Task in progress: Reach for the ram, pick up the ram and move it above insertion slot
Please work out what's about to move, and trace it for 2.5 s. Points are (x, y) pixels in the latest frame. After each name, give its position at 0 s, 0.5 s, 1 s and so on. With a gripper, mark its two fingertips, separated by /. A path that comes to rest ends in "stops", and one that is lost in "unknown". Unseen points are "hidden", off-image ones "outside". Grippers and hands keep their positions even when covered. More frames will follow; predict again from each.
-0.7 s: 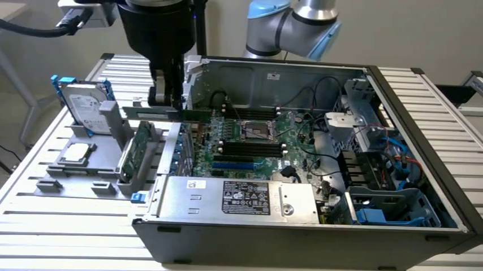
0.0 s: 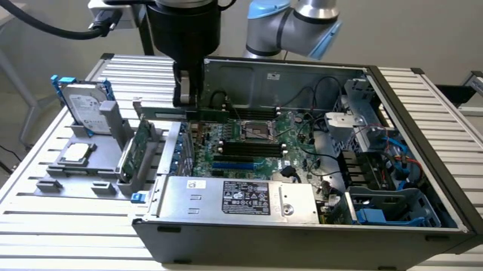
green RAM stick: (185, 114) (200, 114) (216, 113) (227, 112) (235, 108) (241, 105)
gripper: (199, 114)/(198, 116) (213, 114)/(213, 116) (226, 113)/(226, 115) (238, 111)/(238, 113) (246, 108)/(246, 110) (253, 104)/(253, 106)

